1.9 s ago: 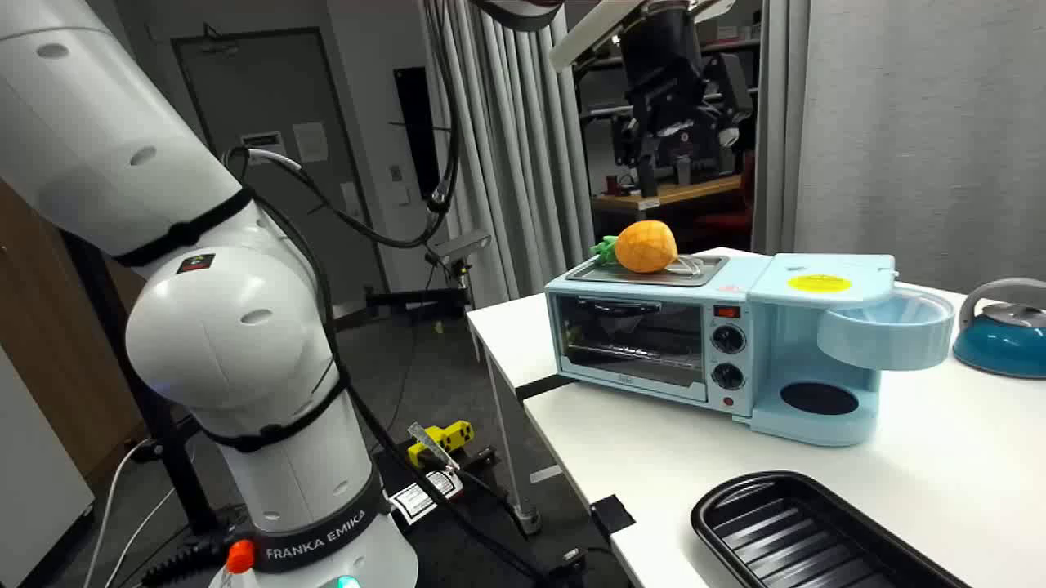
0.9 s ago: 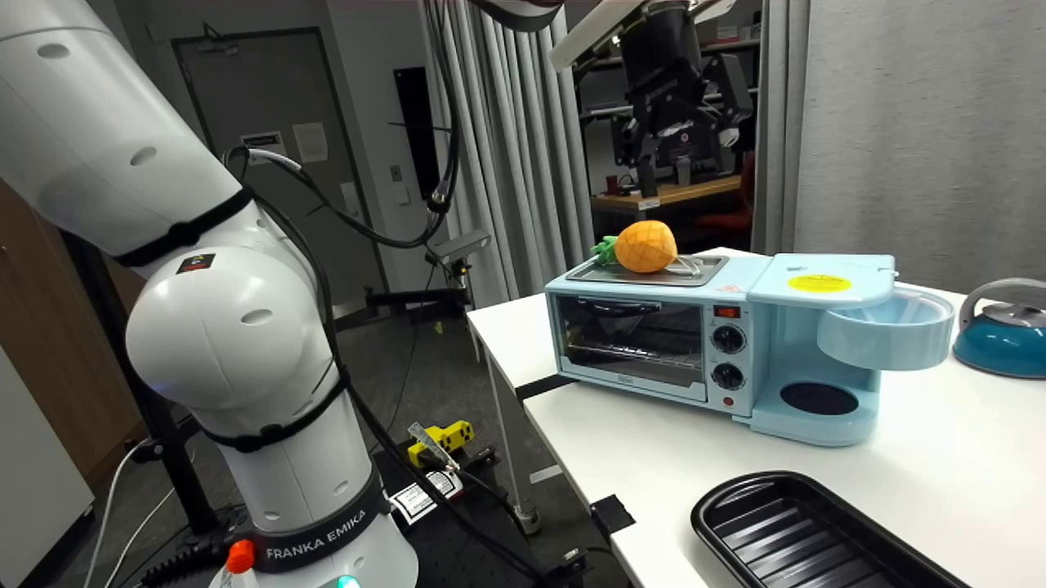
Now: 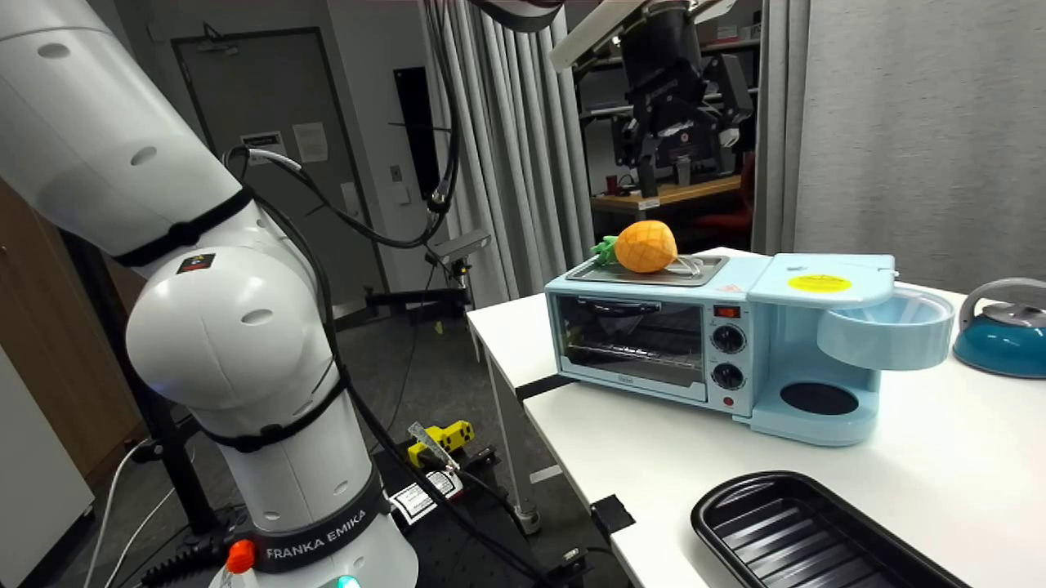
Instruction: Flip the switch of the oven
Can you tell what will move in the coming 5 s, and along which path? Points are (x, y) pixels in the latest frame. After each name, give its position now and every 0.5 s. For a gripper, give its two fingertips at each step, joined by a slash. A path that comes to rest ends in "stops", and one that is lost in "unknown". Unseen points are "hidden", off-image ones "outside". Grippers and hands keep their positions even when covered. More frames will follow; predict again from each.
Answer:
gripper: (726, 171)/(656, 195) (743, 192)/(675, 211) (718, 248)/(657, 253) (682, 288)/(655, 287) (686, 308)/(686, 308) (718, 314)/(717, 314) (726, 321)/(725, 321) (727, 319)/(726, 319) (726, 319)/(725, 318) (730, 318)/(730, 318) (751, 311)/(751, 311)

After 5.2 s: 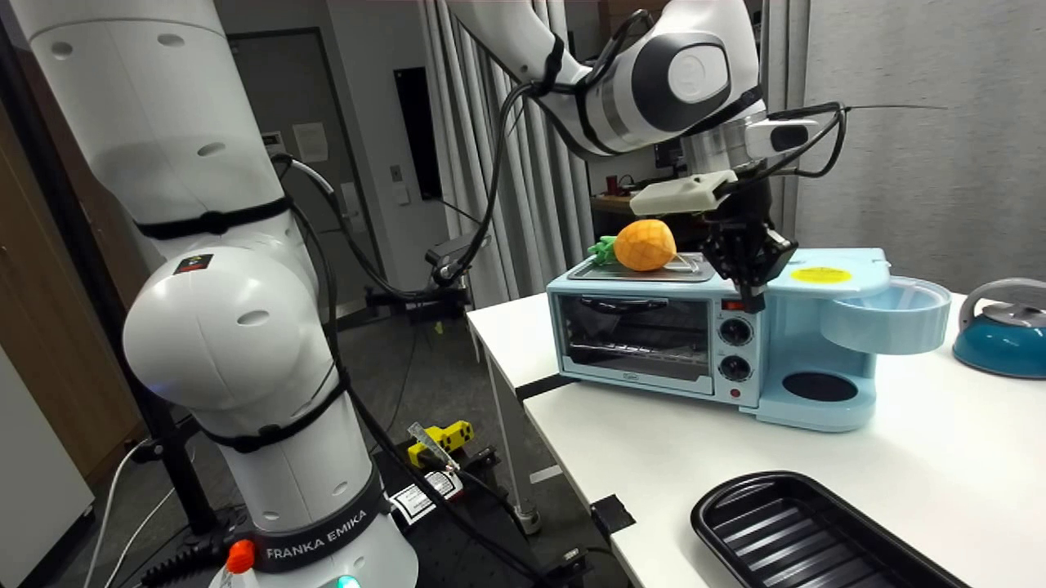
gripper: (755, 309)/(755, 309) (761, 306)/(760, 306) (758, 280)/(758, 280) (743, 260)/(743, 260) (747, 247)/(730, 246) (763, 237)/(714, 235) stops

